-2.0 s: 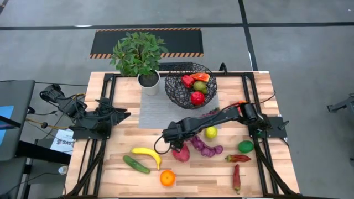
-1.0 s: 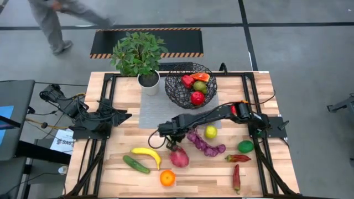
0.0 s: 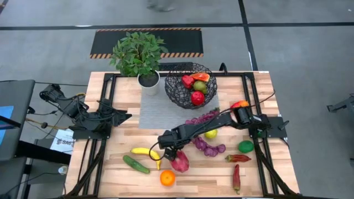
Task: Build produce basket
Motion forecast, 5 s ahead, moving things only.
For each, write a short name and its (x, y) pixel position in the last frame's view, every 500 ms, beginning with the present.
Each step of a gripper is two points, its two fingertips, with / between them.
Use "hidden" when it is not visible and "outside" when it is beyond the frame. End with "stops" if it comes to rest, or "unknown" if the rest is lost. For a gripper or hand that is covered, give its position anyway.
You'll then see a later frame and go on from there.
pink dragon fruit: (179, 160) (184, 160) (189, 150) (189, 120) (189, 90) (184, 92) (181, 91) stops
right gripper: (173, 160)/(174, 151) (175, 157)/(179, 150) (178, 148)/(180, 143) (180, 115)/(182, 111) (181, 82)/(184, 78) (178, 85)/(182, 79) (175, 84)/(182, 77) (191, 98)/(194, 89) (213, 115)/(210, 105) (216, 142)/(213, 125) (211, 145)/(209, 129)

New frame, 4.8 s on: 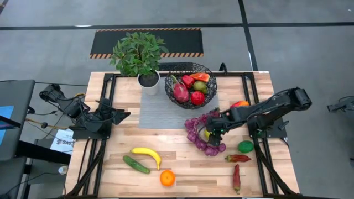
yellow-green pear: (211, 132) (206, 135) (205, 133) (195, 107) (189, 80) (187, 72) stops
right gripper: (213, 145)/(211, 128) (209, 146)/(207, 130) (210, 142)/(206, 127) (203, 118)/(200, 102) (192, 95)/(192, 76) (188, 84)/(190, 69) (188, 77)/(190, 65) (203, 88)/(207, 78) (219, 98)/(225, 90) (235, 109)/(243, 102) (233, 108)/(244, 106)

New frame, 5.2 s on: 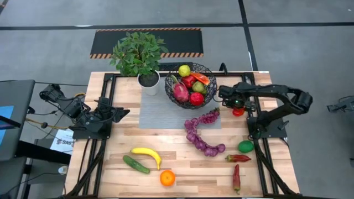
red-orange mango: (239, 108) (228, 95) (216, 82) (207, 71) (204, 72) (202, 73) stops
right gripper: (232, 108)/(245, 107) (224, 99)/(232, 93) (216, 90)/(219, 79) (209, 82)/(208, 67) (206, 82)/(204, 68) (203, 82)/(200, 68) (203, 83)/(199, 67) (217, 116)/(211, 102) (239, 149)/(236, 136) (246, 155)/(241, 142) (245, 154)/(241, 142)

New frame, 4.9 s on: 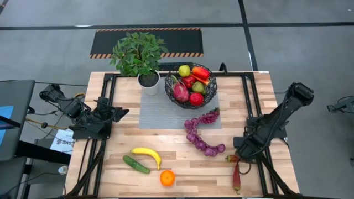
green avocado: hidden hidden hidden (209, 97) (208, 89) (207, 91) stops
right gripper: (246, 154)/(241, 142) (244, 155)/(239, 143) (227, 130)/(221, 115) (216, 108)/(210, 92) (214, 100)/(207, 83) (216, 109)/(208, 92) (222, 128)/(216, 111) (232, 151)/(227, 136) (236, 165)/(233, 152) (233, 161)/(232, 152) (231, 156)/(231, 149)

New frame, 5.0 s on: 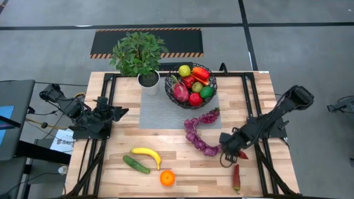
red chili pepper: (236, 153) (220, 120) (198, 88) (191, 89) (191, 89) (191, 89) (191, 89) (191, 89) (191, 89) (191, 89) hidden
right gripper: (231, 156)/(231, 149) (222, 122)/(216, 116) (201, 85)/(196, 82) (194, 84)/(188, 82) (200, 89)/(194, 87) (221, 125)/(215, 120) (239, 168)/(226, 165) (239, 181)/(226, 179) (239, 184)/(222, 185) (230, 186)/(220, 184) (216, 158)/(209, 153)

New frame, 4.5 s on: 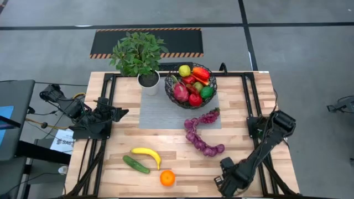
orange: (168, 178) (168, 178) (168, 178) (168, 178) (168, 178) (168, 178) (168, 178) (168, 177) (169, 176) (163, 163) (169, 114)
right gripper: (230, 186)/(220, 184) (216, 158)/(209, 153) (202, 130)/(198, 122) (190, 107)/(188, 97) (188, 108)/(187, 98) (181, 148)/(178, 134) (179, 177)/(170, 161) (178, 186)/(168, 169) (177, 186)/(168, 169) (173, 174)/(164, 156) (176, 127)/(171, 108)

